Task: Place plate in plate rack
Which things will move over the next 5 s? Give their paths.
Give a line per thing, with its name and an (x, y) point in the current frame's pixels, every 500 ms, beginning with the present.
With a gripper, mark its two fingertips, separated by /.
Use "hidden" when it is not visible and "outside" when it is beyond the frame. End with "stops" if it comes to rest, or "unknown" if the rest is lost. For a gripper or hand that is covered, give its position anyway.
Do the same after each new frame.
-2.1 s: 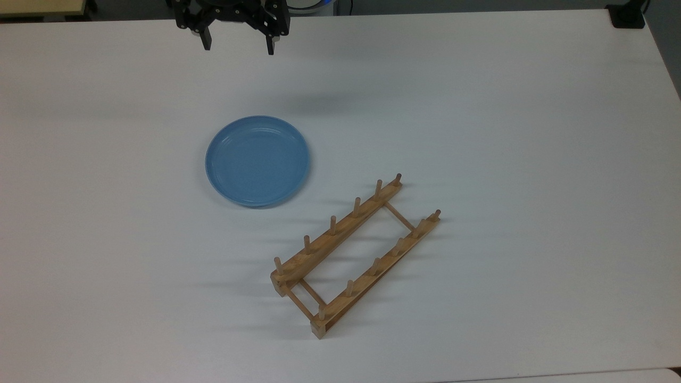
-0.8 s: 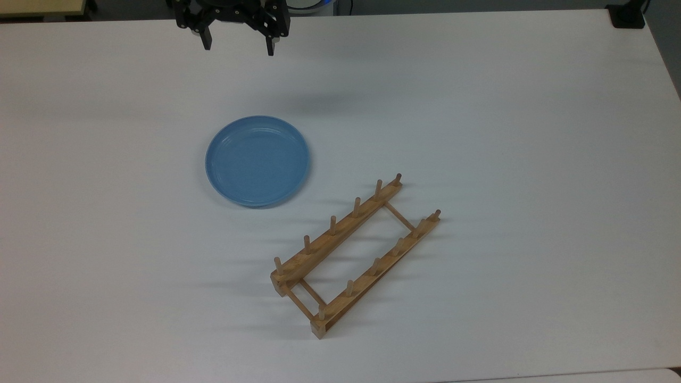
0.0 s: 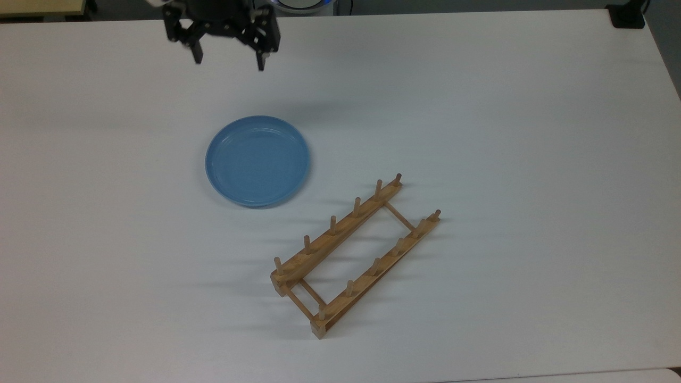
blue plate: (257, 162) (257, 162) (257, 162) (257, 162) (257, 162) (257, 162) (254, 165) (254, 169) (253, 170) (245, 171) (229, 174)
gripper: (202, 61)/(259, 67) (178, 111)/(230, 115) (174, 138)/(219, 139) (183, 155)/(219, 155) (192, 164)/(222, 164) (196, 170)/(219, 170) (205, 171)/(212, 171) (205, 171)/(212, 171) (201, 170)/(207, 170) (195, 166)/(198, 166) (170, 160)/(174, 160)

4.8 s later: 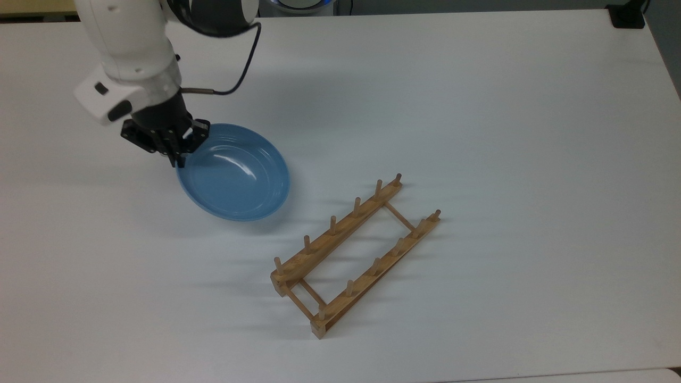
blue plate: (233, 172) (224, 178) (224, 198) (245, 225) (265, 231) (300, 244) (296, 257) (303, 268) (310, 273) stops
gripper: (178, 164)/(182, 164) (161, 163)/(165, 163) (148, 173)/(153, 173) (180, 183)/(185, 184) (202, 188)/(206, 189) (243, 203)/(248, 204) (240, 215)/(245, 216) (252, 232)/(256, 233) (249, 236)/(281, 244) (264, 219)/(327, 239) (295, 173)/(359, 194)

